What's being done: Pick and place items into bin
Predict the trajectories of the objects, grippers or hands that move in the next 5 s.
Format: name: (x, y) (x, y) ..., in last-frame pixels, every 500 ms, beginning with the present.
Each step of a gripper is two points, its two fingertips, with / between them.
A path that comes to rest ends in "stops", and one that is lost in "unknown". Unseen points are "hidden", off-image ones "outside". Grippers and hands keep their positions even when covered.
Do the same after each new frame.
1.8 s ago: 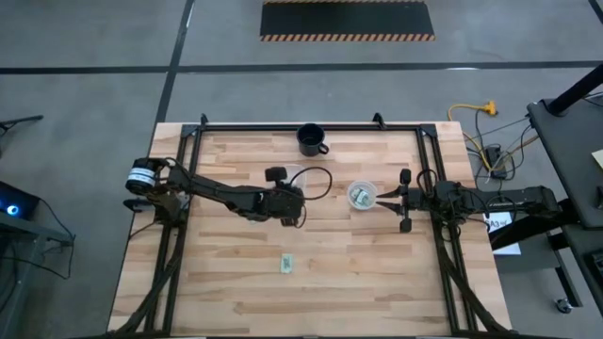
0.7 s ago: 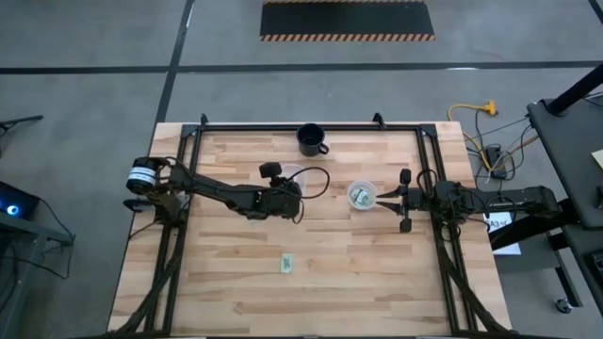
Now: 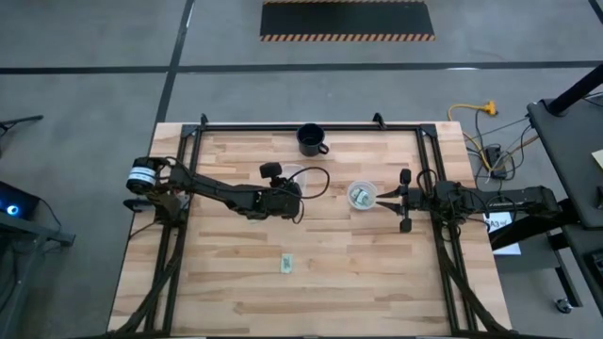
robot's left gripper: (294, 179)/(295, 180) (293, 176)/(296, 182) (292, 176)/(295, 183) (299, 205)/(299, 213) (297, 233)/(295, 241) (295, 254)/(292, 263) (288, 255)/(286, 264) (289, 253)/(287, 262) (291, 248)/(289, 257) stops

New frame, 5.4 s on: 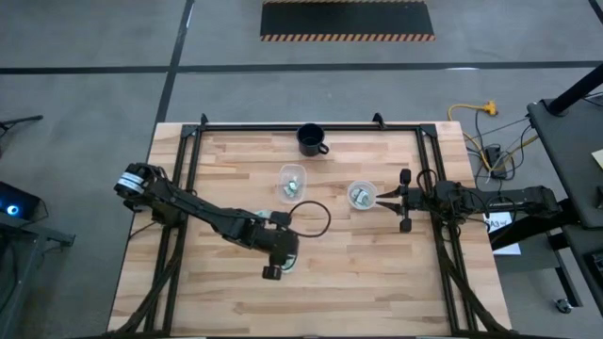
robot's left gripper: (295, 248)/(293, 256) (318, 248)/(316, 258) (318, 248)/(316, 258) (316, 234)/(314, 261) (319, 232)/(316, 259) (303, 237)/(302, 262) (292, 245)/(290, 270) (291, 253)/(288, 277) (289, 256)/(287, 279) (290, 255)/(288, 278) (289, 264)/(289, 270)

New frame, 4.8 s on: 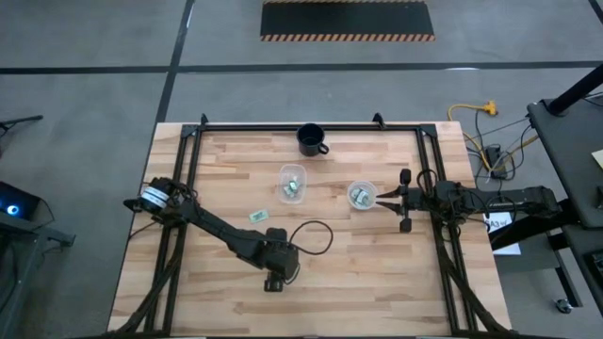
small green packet: hidden hidden hidden hidden (299, 191) (295, 184) (292, 180) (291, 180) (293, 194) stops
robot's left gripper: (290, 259)/(288, 274) (289, 267)/(289, 267) (297, 248)/(297, 248) (307, 230)/(307, 230) (310, 201)/(310, 201) (292, 176)/(292, 176) (292, 176)/(292, 177) (291, 174)/(293, 179) (289, 172)/(294, 182) (291, 177)/(295, 188) (280, 184)/(283, 194)

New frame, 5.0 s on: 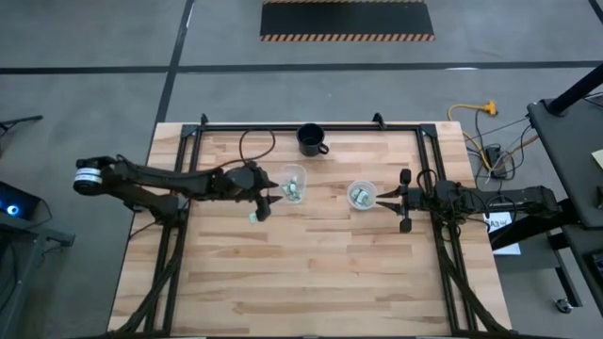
robot's left gripper: (280, 184)/(283, 194) (266, 195)/(269, 206) (264, 205)/(267, 215) (263, 210)/(265, 220) (262, 213)/(265, 223) (262, 213)/(265, 222) (261, 211)/(264, 220) (263, 212)/(266, 221) (262, 211)/(264, 221) (262, 214)/(263, 220) (265, 219)/(265, 219)

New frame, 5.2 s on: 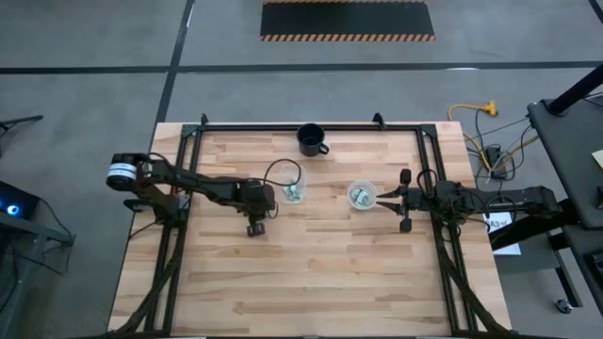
robot's left gripper: (268, 218)/(268, 218) (296, 215)/(296, 215) (292, 175)/(292, 175) (298, 181)/(298, 181) (299, 181)/(300, 181) (299, 179)/(302, 185) (301, 178)/(305, 187) (304, 181)/(307, 189) (308, 198)/(308, 208) (272, 185)/(274, 195) (268, 185)/(269, 196)

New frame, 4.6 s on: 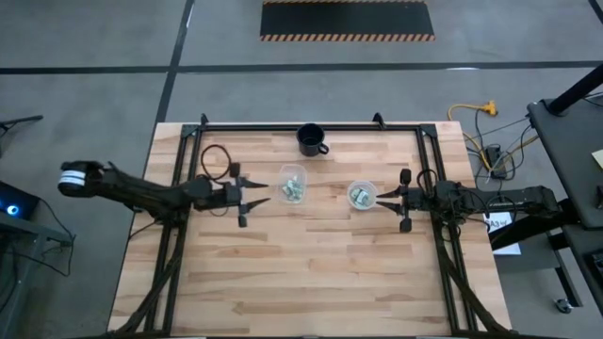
robot's left gripper: (269, 184)/(270, 195) (268, 184)/(270, 194) (267, 179)/(269, 189) (247, 177)/(248, 188) (224, 192)/(223, 204) (226, 184)/(226, 195) (228, 182)/(229, 193) (235, 188)/(236, 199) (237, 190)/(238, 201) stops

